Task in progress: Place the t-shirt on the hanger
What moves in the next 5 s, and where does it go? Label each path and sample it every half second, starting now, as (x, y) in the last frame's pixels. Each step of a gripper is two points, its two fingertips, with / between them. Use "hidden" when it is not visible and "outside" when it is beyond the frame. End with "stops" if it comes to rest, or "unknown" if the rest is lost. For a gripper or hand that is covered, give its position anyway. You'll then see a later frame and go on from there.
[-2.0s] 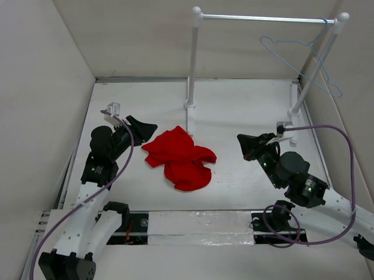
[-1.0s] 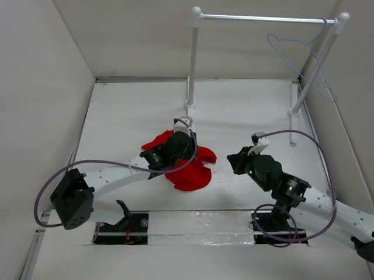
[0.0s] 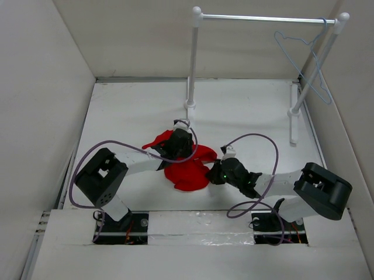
red t-shirt: (180, 159) (184, 157) (185, 159) (187, 162) stops
robot's left gripper: (186, 148)/(190, 149) (184, 127)/(184, 127) (180, 123)/(190, 123) (198, 152)/(199, 153) (206, 150)/(207, 150) (203, 151)/(206, 153) (203, 152)/(205, 153) (204, 152)/(204, 152) (206, 149)/(206, 149) (208, 150)/(208, 150) (209, 151)/(209, 151)
robot's right gripper: (206, 173)/(206, 173) (207, 181)/(208, 181) (207, 196)/(214, 193) (222, 165)/(222, 165) (235, 160)/(235, 160) (233, 163)/(235, 163) (234, 163)/(235, 163) (233, 163)/(235, 163) (226, 164)/(226, 164) (219, 154)/(228, 154) (211, 154)/(217, 153)

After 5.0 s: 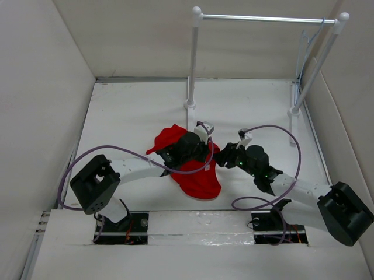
blue wire hanger: (303, 60) (303, 60) (303, 60) (303, 61) (302, 61) (302, 61) (302, 61) (302, 61) (302, 58) (298, 62) (274, 94)
robot's left gripper: (209, 151)/(209, 151) (208, 148)/(208, 148) (210, 144)/(210, 144) (215, 146)/(215, 146) (216, 149)/(216, 149) (217, 150)/(217, 150) (218, 151)/(218, 151) (218, 151)/(218, 151) (218, 152)/(218, 152) (218, 151)/(218, 151) (214, 146)/(214, 146)
robot's right gripper: (211, 154)/(217, 153) (220, 149)/(220, 149) (229, 146)/(229, 146) (243, 121)/(243, 121) (302, 47)/(316, 58) (306, 41)/(318, 47) (305, 49)/(314, 53) (305, 53)/(306, 53) (306, 48)/(306, 48) (303, 52)/(303, 52) (279, 77)/(280, 77)

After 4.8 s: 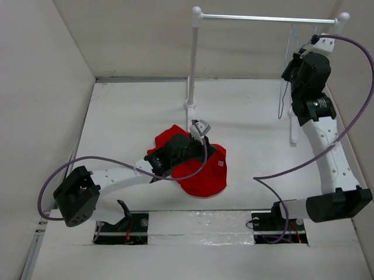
red t-shirt: (190, 161) (191, 162) (189, 159) (189, 156) (189, 154) (184, 148) (185, 134) (191, 132) (192, 136) stops
blue wire hanger: (293, 68) (246, 132) (244, 164) (242, 164) (225, 158) (203, 148) (198, 129) (206, 124) (207, 129) stops
robot's left gripper: (216, 148)/(216, 148) (204, 136)/(204, 136) (205, 126)/(205, 126) (204, 122)/(204, 122) (205, 126)/(205, 126) (208, 131)/(208, 131) (210, 128)/(211, 129) (187, 112)/(195, 117) (189, 105)/(199, 105) (193, 104)/(200, 106) (203, 107)/(203, 107)
robot's right gripper: (294, 61)/(294, 61) (250, 127)/(251, 127) (244, 157)/(244, 157) (243, 158)/(243, 158) (231, 157)/(231, 157) (198, 146)/(198, 146) (197, 126)/(197, 126) (209, 133)/(209, 133) (212, 133)/(212, 133) stops

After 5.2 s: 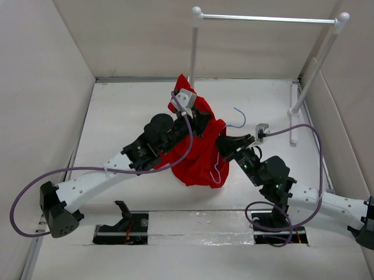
red t-shirt: (193, 136) (195, 132) (193, 134) (192, 136) (190, 136) (190, 136) (188, 135) (183, 140) stops
blue wire hanger: (209, 128) (213, 120) (209, 123) (206, 125) (204, 125) (201, 124) (195, 121) (187, 124) (188, 122) (187, 120) (187, 124)
robot's left gripper: (211, 114)/(211, 114) (201, 118)/(209, 121) (202, 110)/(212, 113) (209, 115)/(216, 117) (203, 111)/(212, 112) (204, 111)/(208, 111) (200, 113)/(200, 113) (189, 115)/(189, 115) (189, 115)/(189, 115) (188, 111)/(188, 111) (187, 106)/(187, 106)
robot's right gripper: (213, 134)/(213, 134) (215, 125)/(215, 125) (212, 128)/(212, 128) (209, 130)/(209, 130) (205, 130)/(205, 130) (204, 129)/(204, 129) (198, 132)/(200, 131) (207, 148)/(207, 148) (199, 161)/(205, 161) (200, 164)/(200, 164) (202, 177)/(202, 177)

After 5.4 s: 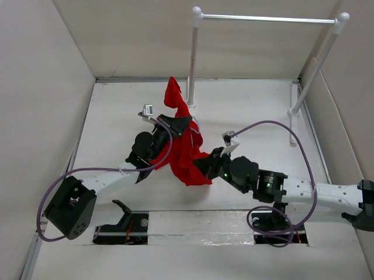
red t-shirt: (182, 138) (184, 147) (186, 156) (186, 157) (186, 157) (186, 157) (187, 157) (188, 157) (189, 157) (190, 155) (191, 150)
blue wire hanger: (186, 127) (186, 138) (186, 148) (186, 149) (186, 149) (187, 150) (189, 150) (192, 151) (194, 150) (198, 148) (205, 144)
robot's left gripper: (189, 116)/(189, 116) (185, 128)/(185, 128) (188, 141)/(188, 141) (188, 141)/(188, 141) (188, 141)/(188, 141) (189, 141)/(189, 141) (190, 142)/(190, 142) (182, 136)/(187, 136) (180, 148)/(188, 151) (189, 151)/(191, 151) (192, 129)/(192, 129)
robot's right gripper: (194, 159)/(194, 159) (188, 162)/(188, 162) (189, 165)/(189, 165) (187, 164)/(189, 164) (187, 161)/(187, 161) (187, 161)/(188, 161) (189, 162)/(189, 162) (194, 160)/(194, 160) (196, 157)/(196, 157) (198, 155)/(198, 155) (202, 154)/(202, 154)

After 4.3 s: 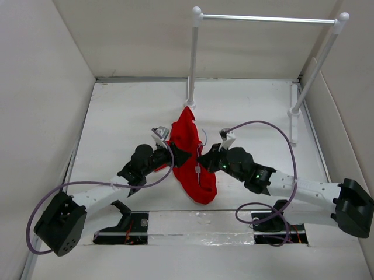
red t-shirt: (189, 157) (190, 152) (192, 147) (198, 150) (205, 153) (208, 153) (209, 153) (212, 145) (217, 134) (223, 133) (225, 136)
blue wire hanger: (195, 150) (202, 146) (209, 141) (215, 137) (220, 133) (222, 133) (223, 133) (226, 122) (230, 105) (228, 100) (233, 97)
robot's left gripper: (185, 151)/(189, 153) (192, 139)/(192, 139) (189, 122)/(189, 122) (185, 74)/(187, 76) (180, 102)/(189, 104) (174, 100)/(184, 102) (184, 102)/(189, 104) (177, 93)/(177, 93) (164, 77)/(164, 77) (170, 90)/(170, 90) (167, 99)/(172, 98)
robot's right gripper: (197, 157)/(197, 157) (200, 155)/(200, 155) (210, 153)/(210, 153) (224, 120)/(224, 120) (229, 135)/(229, 135) (235, 134)/(235, 134) (235, 135)/(235, 135) (235, 139)/(235, 139) (236, 129)/(236, 129) (232, 107)/(232, 107) (243, 96)/(243, 96)

